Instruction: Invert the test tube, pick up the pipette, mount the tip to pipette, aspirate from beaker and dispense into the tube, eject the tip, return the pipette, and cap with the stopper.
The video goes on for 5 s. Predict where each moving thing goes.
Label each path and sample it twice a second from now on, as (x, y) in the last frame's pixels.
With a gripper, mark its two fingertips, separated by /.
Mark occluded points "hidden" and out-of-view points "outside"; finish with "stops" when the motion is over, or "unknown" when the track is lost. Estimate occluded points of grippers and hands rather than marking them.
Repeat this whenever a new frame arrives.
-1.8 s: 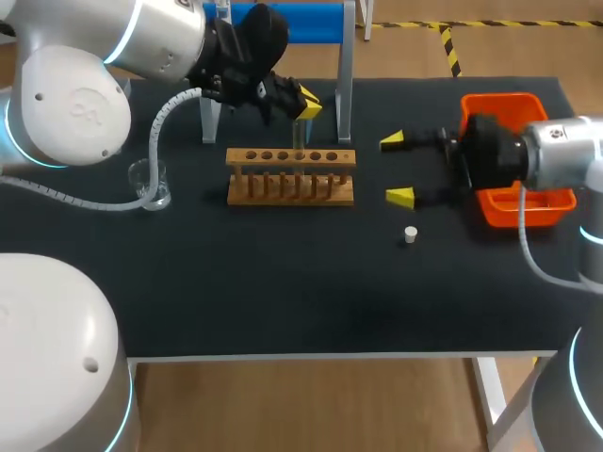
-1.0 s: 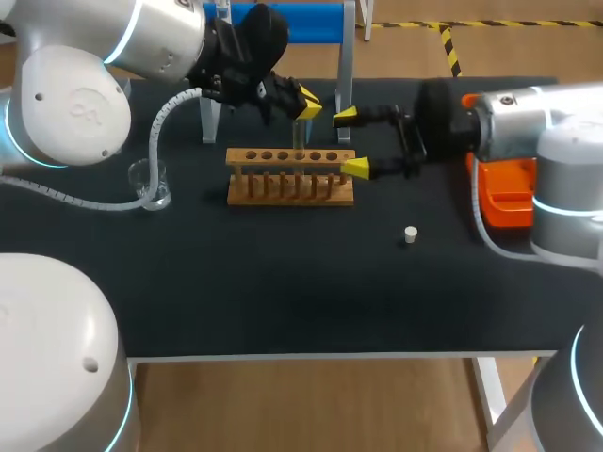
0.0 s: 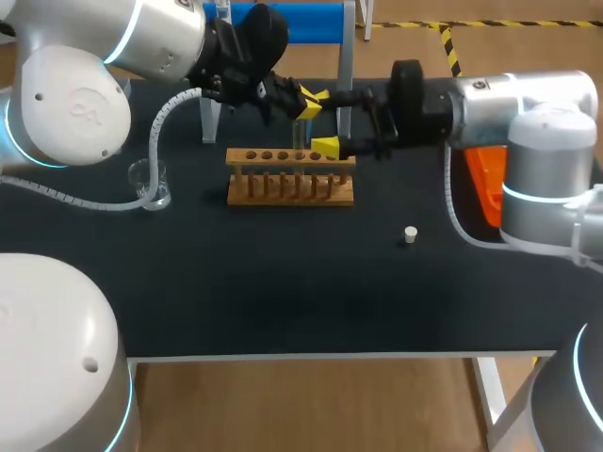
translucent blue pipette tip: (309, 126) (309, 126) (308, 126) (318, 132) (357, 152) (365, 157) (378, 162) (421, 167) (442, 179) (452, 187) (453, 188)
robot's left gripper: (317, 105)/(319, 109) (317, 105)/(319, 109) (317, 105)/(318, 108) (314, 96)/(322, 117) (310, 87)/(326, 128) stops
robot's right gripper: (307, 143)/(301, 107) (297, 139)/(292, 110) (293, 125)/(292, 122) (304, 134)/(303, 131) (347, 159)/(347, 156) (350, 163)/(350, 160) (358, 167)/(358, 164) (406, 173)/(405, 170) (431, 189)/(430, 187) (437, 190)/(437, 188) (438, 193)/(437, 191)

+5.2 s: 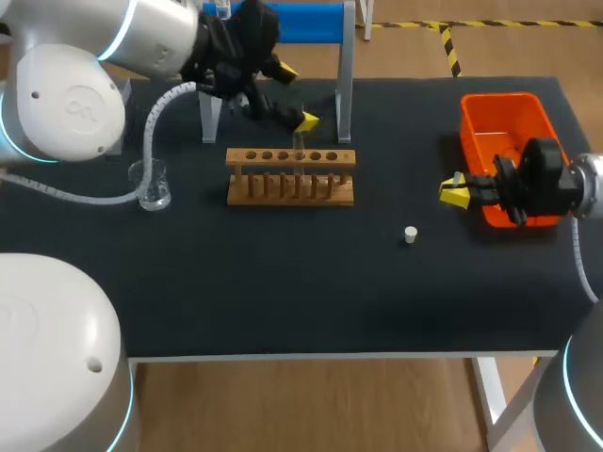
robot's left gripper: (299, 81)/(317, 121) (229, 66)/(258, 97) (182, 64)/(225, 83) (172, 65)/(221, 78) (179, 60)/(229, 69) (193, 56)/(242, 60) (198, 45)/(246, 47) (209, 43)/(255, 44) (218, 34)/(246, 35) (212, 29)/(243, 31) (210, 26)/(240, 27)

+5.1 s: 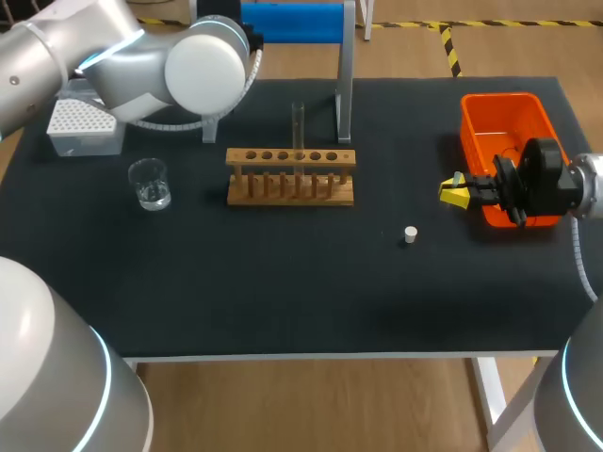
robot's left gripper: (210, 25)/(240, 26) (212, 23)/(242, 23) (211, 22)/(239, 21) (210, 23)/(237, 22) (212, 24)/(235, 23) (217, 23)/(229, 23) outside outside outside outside outside

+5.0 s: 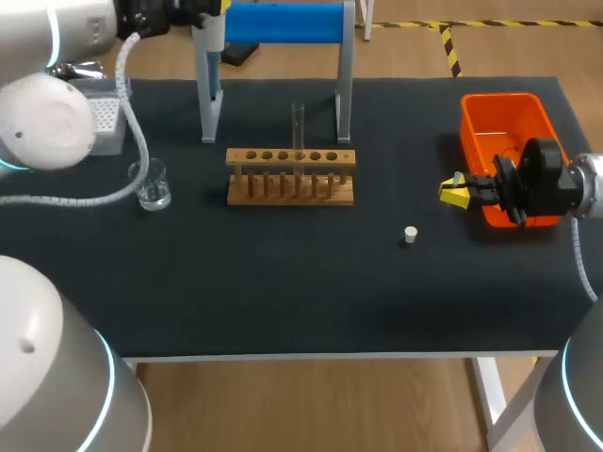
white pipette with blue shaft: (214, 28) (207, 34) (214, 39) (255, 60) (290, 68) (317, 69) (330, 70) stops
robot's left gripper: outside outside/(225, 4) (227, 2)/(231, 10) (265, 27)/(269, 36) (301, 39)/(304, 48) (330, 39)/(334, 50) (341, 37)/(346, 48) stops

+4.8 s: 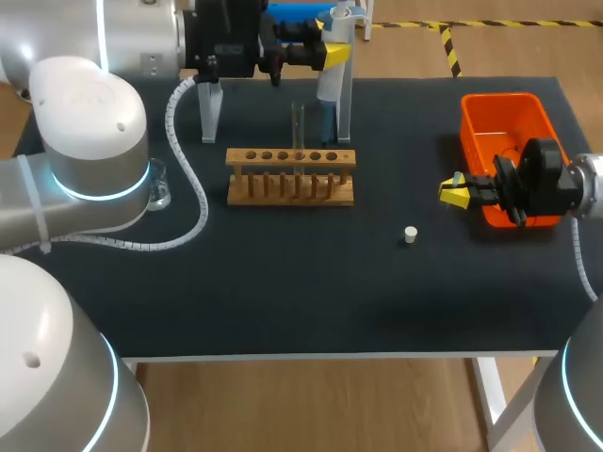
translucent blue pipette tip: (453, 188) (453, 188) (420, 181) (380, 167) (351, 158) (342, 159) (332, 160) (328, 159) (327, 159) stops
robot's right gripper: (438, 193)/(437, 191) (438, 193)/(437, 191) (404, 186)/(404, 184) (359, 170)/(358, 167) (334, 164)/(334, 162) (325, 172)/(324, 169) (316, 169)/(315, 167) (312, 163)/(312, 161) (313, 170)/(312, 168) (309, 164)/(308, 161) (309, 167)/(308, 165)

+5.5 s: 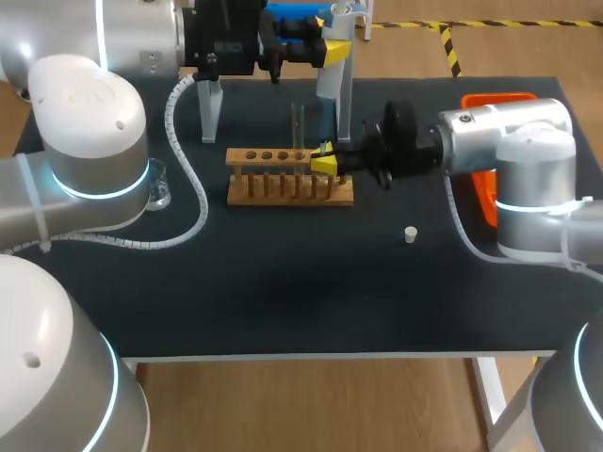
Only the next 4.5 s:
translucent blue pipette tip: (322, 156) (322, 156) (321, 153) (320, 147) (323, 145) (323, 155) (323, 157) (323, 157) (313, 153) (241, 150)
white pipette with blue shaft: (334, 65) (333, 67) (334, 65) (334, 61) (334, 64) (334, 67) (334, 68) (334, 68) (322, 64) (242, 64)
robot's left gripper: (345, 34)/(350, 45) (345, 36)/(349, 46) (345, 34)/(349, 45) (345, 31)/(350, 42) (346, 28)/(350, 39) (345, 36)/(349, 46) (345, 36)/(349, 46) (345, 36)/(349, 46) (332, 32)/(337, 43) (247, 34)/(253, 43)
robot's right gripper: (307, 163)/(307, 160) (308, 163)/(307, 161) (306, 158)/(306, 155) (306, 150)/(305, 148) (308, 147)/(307, 144) (324, 179)/(316, 151) (362, 215)/(350, 176) (370, 217)/(358, 179) stops

